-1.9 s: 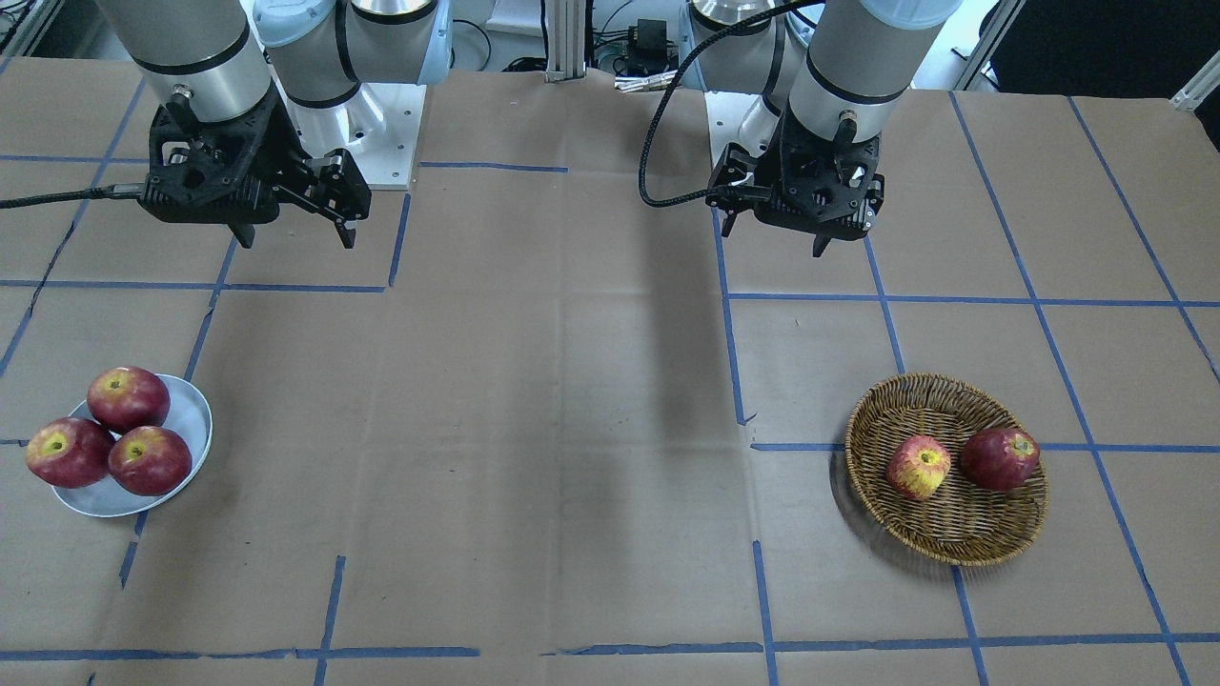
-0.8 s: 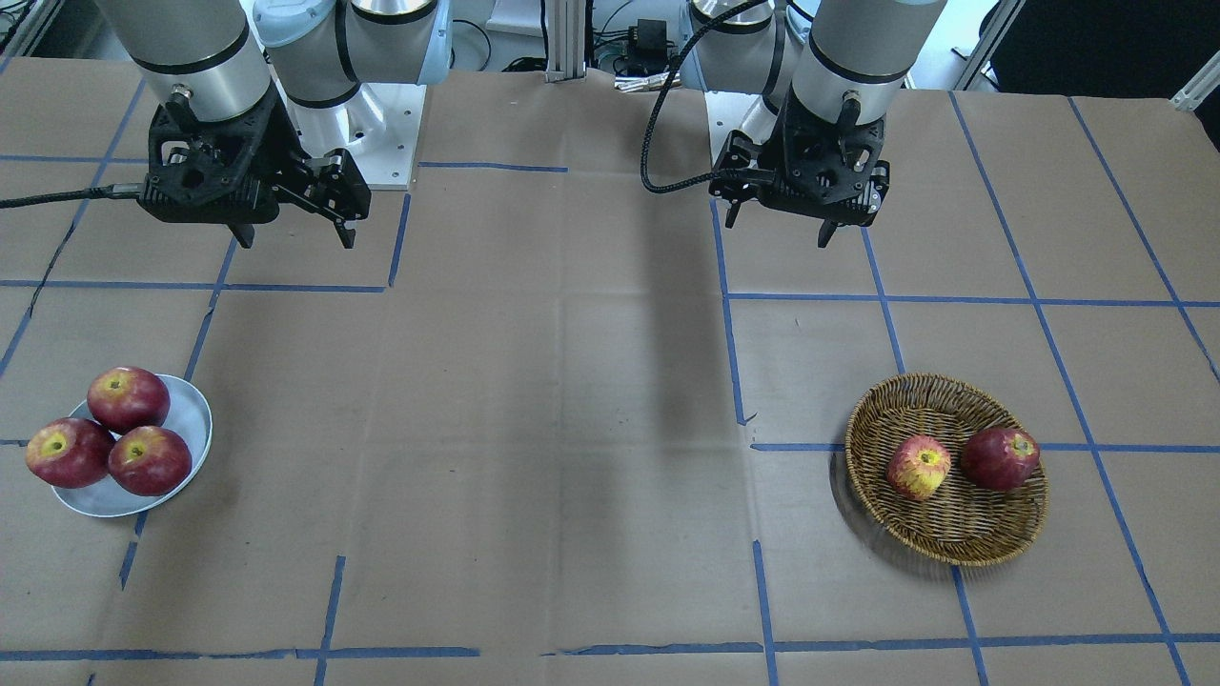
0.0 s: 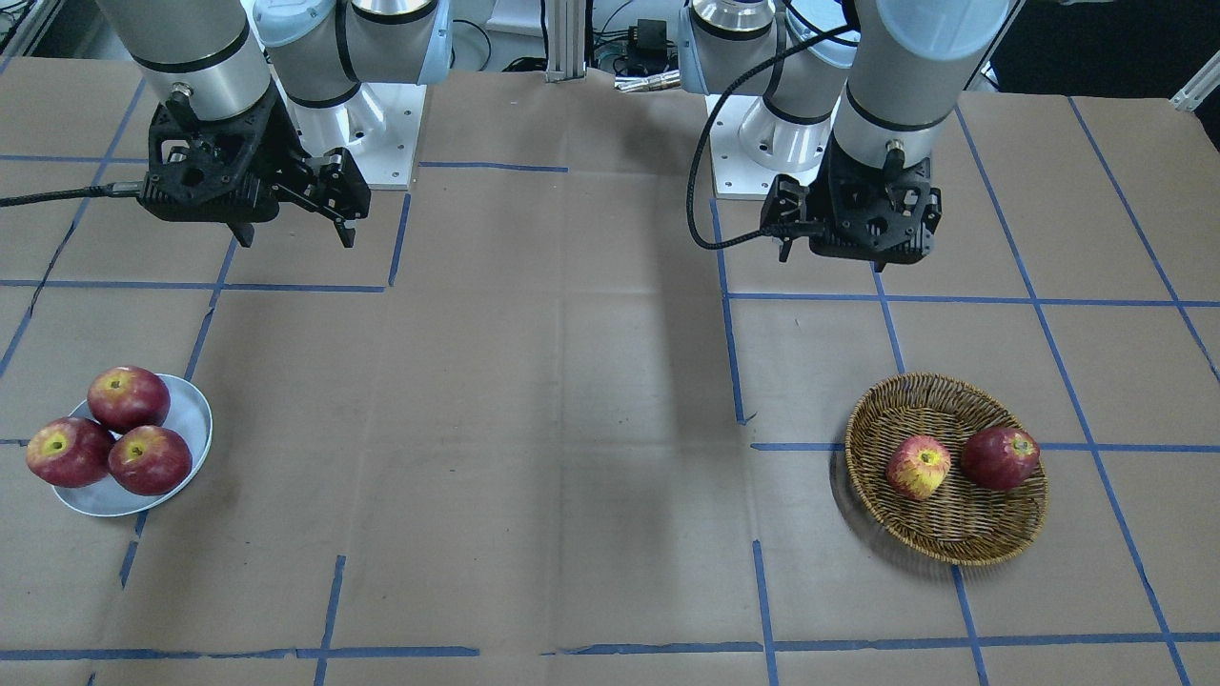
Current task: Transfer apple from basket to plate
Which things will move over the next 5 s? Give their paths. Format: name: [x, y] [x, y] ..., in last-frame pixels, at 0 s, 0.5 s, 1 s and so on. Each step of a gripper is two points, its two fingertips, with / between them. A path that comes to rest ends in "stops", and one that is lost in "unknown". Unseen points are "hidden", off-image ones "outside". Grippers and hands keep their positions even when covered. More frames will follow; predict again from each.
red-yellow apple: [919, 467] [919, 467] [919, 467] [919, 467] [919, 467] [902, 469] [875, 473] [783, 464] [668, 450] [553, 436] [553, 436]
robot's left gripper: [871, 264]/[786, 254] [915, 385]/[834, 363] [934, 460]/[862, 433] [944, 481]/[876, 451] [939, 478]/[875, 448] [924, 478]/[885, 459] [916, 487]/[876, 470] [752, 460]/[708, 453] [603, 444]/[563, 442] [570, 440]/[531, 437] [571, 441]/[528, 437]

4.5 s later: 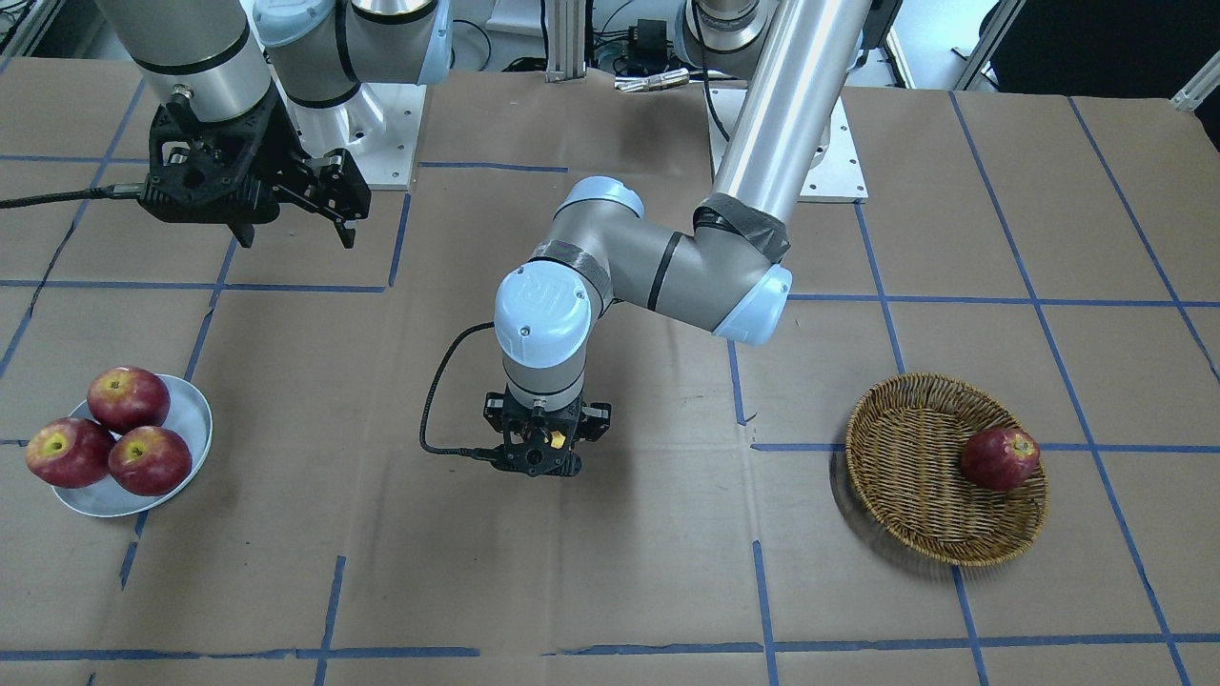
robot's left gripper: [570, 440]/[531, 437] [571, 441]/[528, 437] [602, 419]/[526, 411] [712, 308]/[622, 291] [829, 203]/[737, 178] [858, 192]/[768, 171] stops
robot's right gripper: [347, 240]/[254, 239] [347, 240]/[254, 239] [347, 241]/[254, 239] [347, 241]/[254, 240] [349, 245]/[255, 243] [421, 308]/[329, 302] [532, 378]/[449, 377] [574, 424]/[500, 423] [583, 438]/[514, 438] [579, 438]/[523, 439] [557, 440]/[517, 440]

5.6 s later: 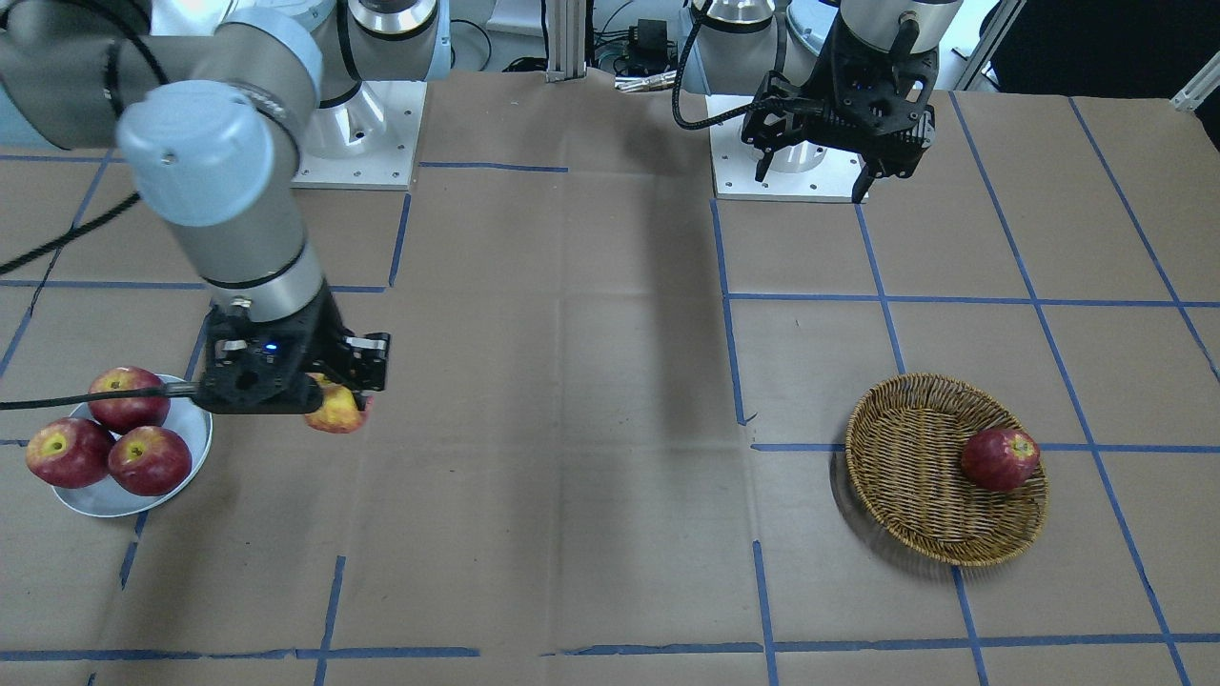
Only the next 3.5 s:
red-yellow apple: [335, 404] [240, 405] [145, 405] [78, 408] [86, 415] stops
robot's right gripper: [365, 401]/[315, 401] [145, 382]/[91, 387] [97, 386]/[47, 393] [105, 406]/[57, 413] [106, 415]/[55, 423] [109, 410]/[23, 422] [122, 373]/[21, 388] [258, 285]/[163, 296]

